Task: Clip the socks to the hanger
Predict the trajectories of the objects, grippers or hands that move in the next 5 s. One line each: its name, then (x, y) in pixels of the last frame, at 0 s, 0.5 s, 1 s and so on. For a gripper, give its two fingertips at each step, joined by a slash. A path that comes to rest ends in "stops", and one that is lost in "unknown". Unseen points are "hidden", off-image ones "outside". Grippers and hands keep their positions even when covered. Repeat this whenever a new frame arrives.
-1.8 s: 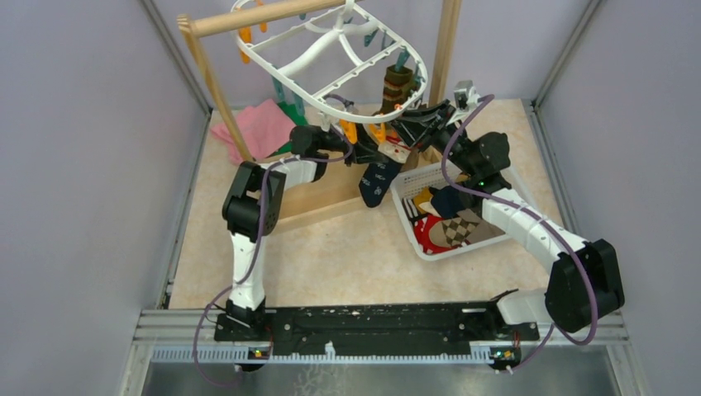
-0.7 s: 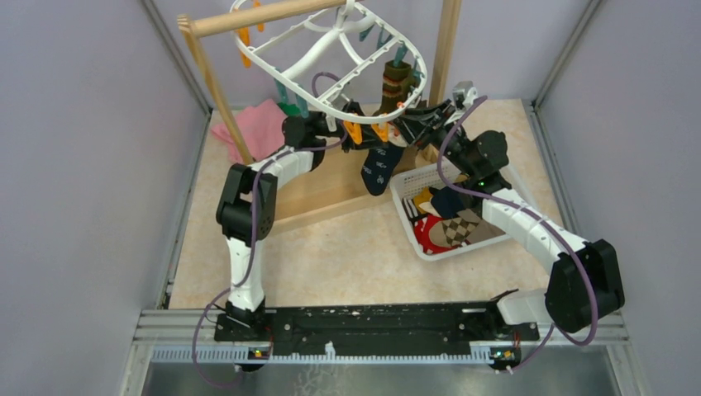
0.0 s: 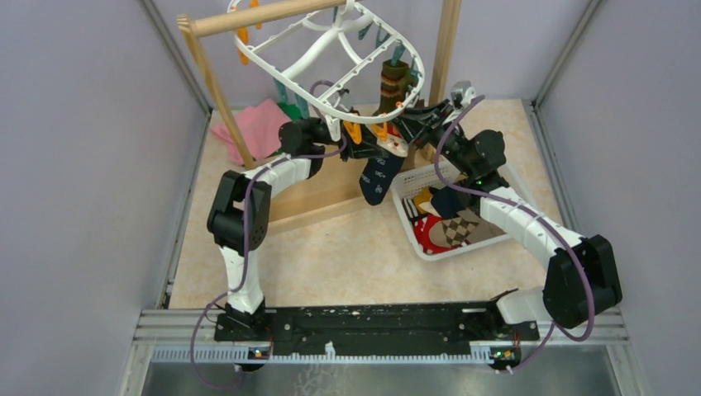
robot's left gripper: (389, 152)/(389, 153) (392, 158)/(392, 158) (391, 162)/(390, 163) (390, 157)/(390, 158) (389, 154)/(389, 154) (388, 156)/(388, 157) (388, 152)/(388, 152) (387, 149)/(387, 149) (387, 149)/(387, 150) (386, 142)/(384, 156) (370, 153)/(371, 167)
robot's right gripper: (389, 112)/(393, 109) (388, 111)/(392, 108) (387, 113)/(390, 109) (385, 115)/(388, 111) (383, 116)/(387, 112) (384, 116)/(387, 112) (383, 116)/(386, 113) (382, 116)/(385, 113) (379, 119)/(388, 110) (382, 119)/(398, 105) (390, 139)/(410, 125)

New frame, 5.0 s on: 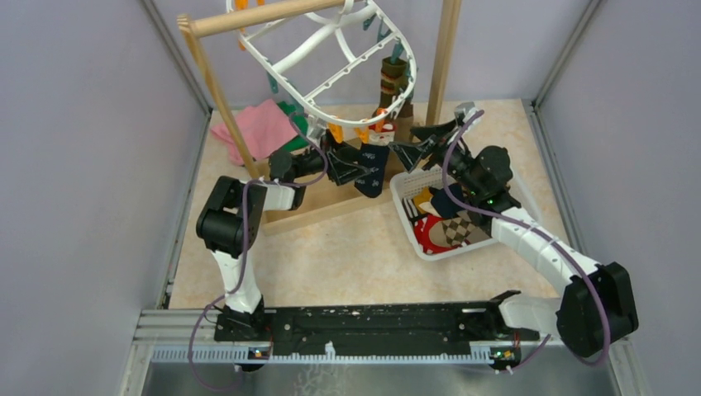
navy Santa sock: (448, 201) (448, 201) (448, 201) (448, 201) (448, 201) (438, 195) (388, 188) (372, 200) (368, 205) (364, 243) (364, 243)
robot's left gripper: (369, 155)/(370, 169) (349, 190)/(357, 207) (327, 192)/(342, 204) (335, 206)/(347, 212) (339, 207)/(349, 214) (363, 218)/(366, 235) (368, 214)/(367, 241) (363, 210)/(364, 222) (370, 211)/(370, 211) (365, 210)/(365, 211) (334, 208)/(354, 220)
robot's right gripper: (391, 141)/(411, 127) (411, 170)/(435, 156) (416, 184)/(426, 180) (425, 215)/(439, 208) (436, 201)/(437, 201) (441, 175)/(441, 174) (399, 177)/(399, 177) (380, 190)/(380, 190) (374, 196)/(374, 195) (378, 191)/(379, 191) (356, 249)/(359, 228)

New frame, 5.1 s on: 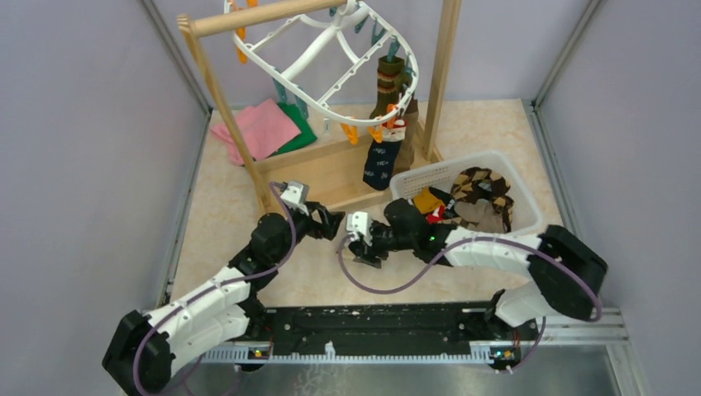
navy Santa sock: (365, 245) (368, 227) (371, 209) (371, 214) (366, 217) (364, 214) (362, 208) (374, 231) (376, 255) (369, 254) (370, 249)
robot's left gripper: (320, 203)/(344, 212) (295, 204)/(320, 206) (316, 210)/(337, 226) (350, 222)/(355, 251) (359, 214)/(360, 237) (360, 226)/(360, 226) (357, 200)/(357, 200) (374, 231)/(374, 231) (362, 235)/(362, 235) (354, 228)/(354, 228) (356, 222)/(356, 222)
robot's right gripper: (353, 258)/(355, 237) (353, 247)/(353, 243) (373, 210)/(374, 209) (379, 215)/(380, 214) (376, 216)/(376, 215) (376, 215)/(376, 215) (387, 200)/(401, 180) (373, 220)/(382, 198) (374, 242)/(377, 217) (372, 243)/(376, 213) (369, 244)/(372, 217)

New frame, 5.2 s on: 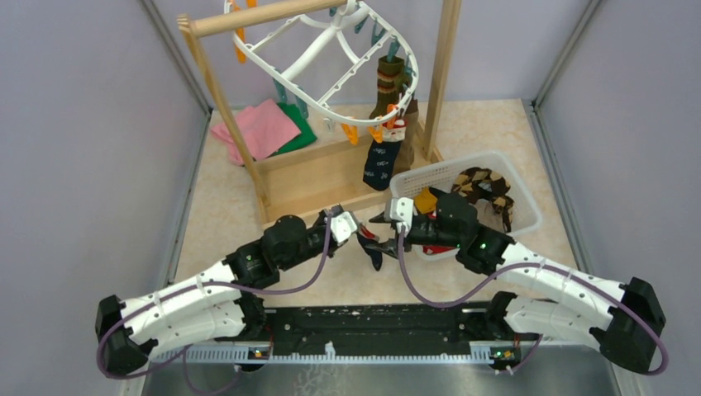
navy Santa sock: (370, 246) (374, 247) (375, 252) (371, 259) (369, 257) (368, 256) (361, 238) (355, 224) (351, 227) stops
robot's left gripper: (358, 223)/(358, 223) (358, 224)/(360, 229) (345, 233)/(358, 268) (359, 242)/(363, 260) (357, 232)/(364, 257) (365, 246)/(365, 246) (360, 224)/(360, 224) (354, 213)/(354, 213) (348, 213)/(348, 213) stops
robot's right gripper: (365, 243)/(368, 222) (372, 230)/(372, 229) (374, 237)/(375, 236) (370, 244)/(370, 243) (369, 245)/(369, 245) (369, 246)/(369, 245) (378, 228)/(389, 200) (382, 165)/(404, 151) (376, 152)/(406, 142) (369, 141)/(399, 134) (365, 130)/(393, 123)

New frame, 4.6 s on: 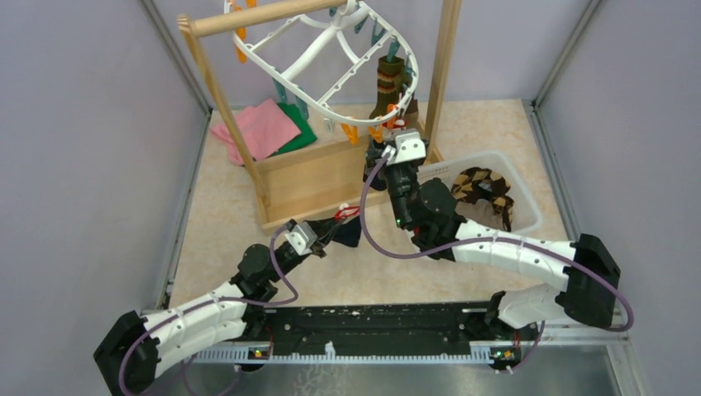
navy Santa sock: (347, 225) (347, 228) (347, 230) (348, 230) (350, 233) (362, 200) (364, 193) (369, 190) (373, 181) (372, 177) (371, 175)
robot's left gripper: (346, 216)/(346, 216) (346, 216)/(346, 216) (345, 217)/(345, 217) (345, 217)/(345, 217) (349, 220)/(349, 220) (362, 183)/(362, 183) (359, 175)/(359, 175) (368, 172)/(368, 172) (371, 154)/(371, 154) stops
robot's right gripper: (371, 134)/(400, 127) (363, 132)/(391, 125) (366, 122)/(384, 118) (370, 119)/(379, 117) (378, 114)/(385, 113) (372, 119)/(378, 119) stops

